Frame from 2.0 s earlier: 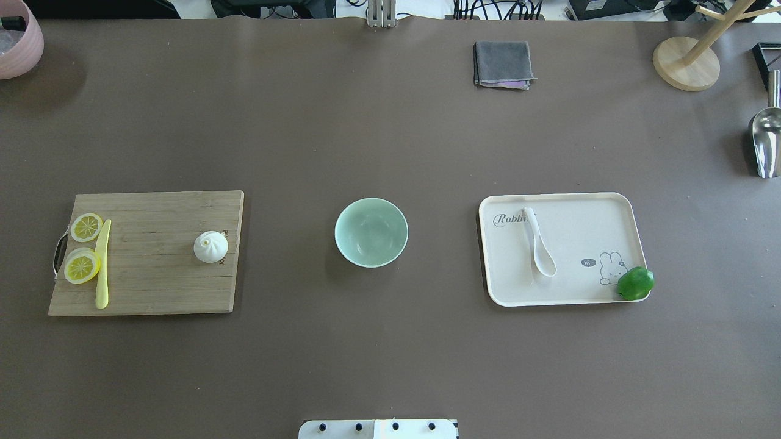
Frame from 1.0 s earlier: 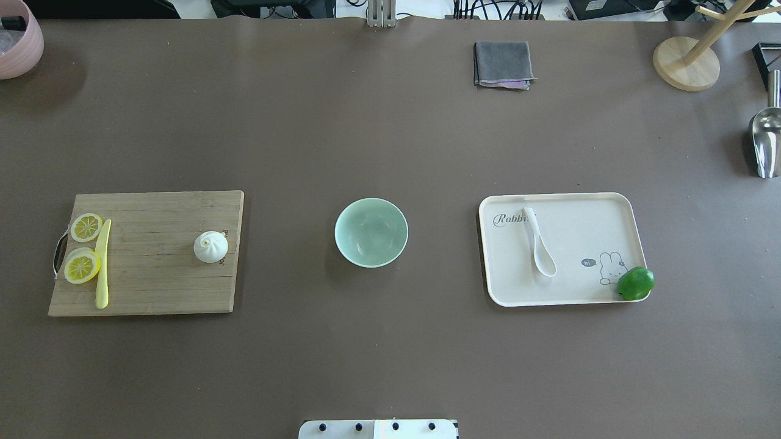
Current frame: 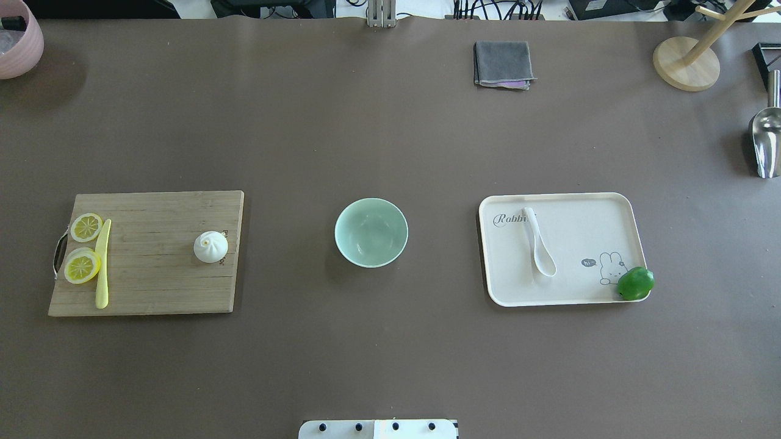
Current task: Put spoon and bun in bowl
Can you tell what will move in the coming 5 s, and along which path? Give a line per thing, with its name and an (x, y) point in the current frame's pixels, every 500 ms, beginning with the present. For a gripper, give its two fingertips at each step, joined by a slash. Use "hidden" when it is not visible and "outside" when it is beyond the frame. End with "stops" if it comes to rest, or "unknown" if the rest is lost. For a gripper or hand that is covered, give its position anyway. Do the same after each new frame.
white ceramic spoon: (539, 245) (539, 245) (539, 245) (539, 245) (539, 245) (539, 245) (539, 245) (539, 245) (537, 235) (534, 220) (511, 201)
robot's left gripper: outside outside (61, 126)/(98, 143) (121, 137)/(158, 148) (144, 147)/(181, 159) (159, 159)/(195, 173) (159, 160)/(195, 174) (158, 161)/(194, 174) (157, 162)/(193, 176) (173, 185)/(209, 200) (188, 216)/(223, 233)
robot's right gripper: outside outside (727, 170)/(759, 160) (625, 167)/(663, 165) (535, 194)/(577, 194) (517, 224)/(558, 221) (522, 230)/(551, 228) (524, 231)/(544, 229) (528, 227)/(536, 226) (523, 203)/(531, 203) (503, 181)/(511, 181)

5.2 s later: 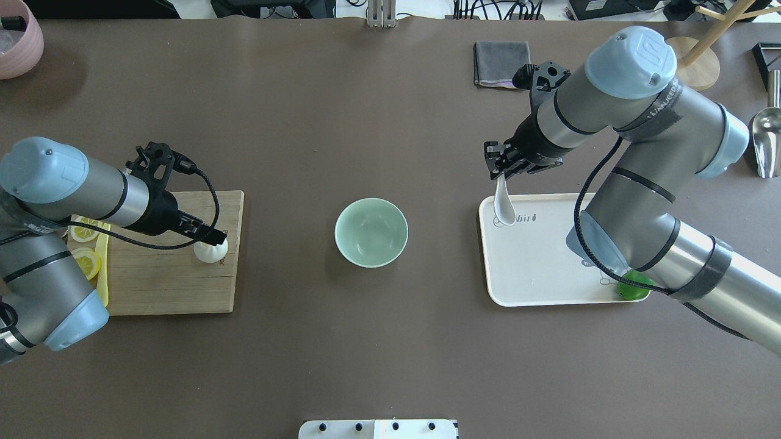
white ceramic spoon: (503, 194) (477, 192) (441, 197) (400, 197) (375, 200) (367, 214) (367, 224) stops
white steamed bun: (211, 246) (211, 246) (204, 237) (194, 224) (191, 218) (193, 212) (207, 203) (272, 201) (336, 215) (356, 238) (363, 245)
robot's left gripper: (189, 222)/(223, 238) (203, 233)/(217, 240) (204, 230)/(209, 232) (191, 213)/(195, 214) (189, 209)/(192, 210) (191, 201)/(194, 202) (200, 194)/(203, 195) (269, 186)/(272, 186) (345, 200)/(349, 200) (360, 219)/(363, 219) (338, 210)/(376, 213)
robot's right gripper: (493, 175)/(502, 176) (467, 171)/(475, 172) (437, 174)/(445, 175) (395, 174)/(404, 175) (369, 170)/(377, 171) (362, 190)/(370, 191) (358, 187)/(387, 190) (407, 143)/(455, 149) (492, 125)/(539, 129) (536, 127)/(583, 129) (545, 127)/(592, 129)

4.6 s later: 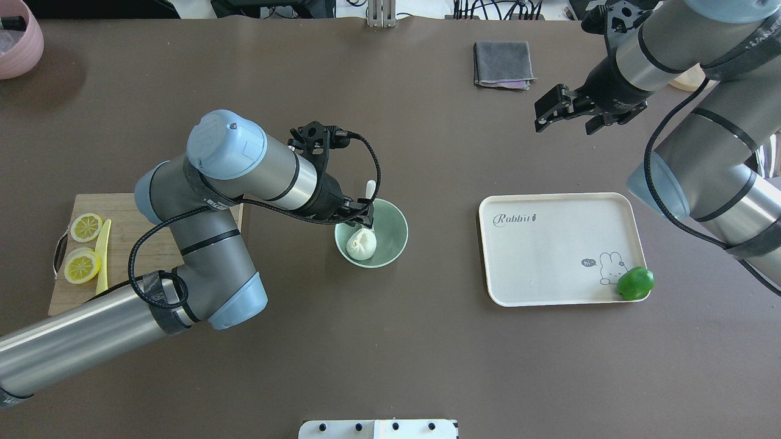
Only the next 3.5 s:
robot's left gripper: (358, 221)/(368, 222) (320, 195)/(363, 198) (149, 90)/(195, 109) outside/(1, 82) outside outside outside outside
robot's right gripper: (538, 128)/(585, 130) (555, 127)/(602, 128) (680, 131)/(724, 123) outside outside outside outside outside

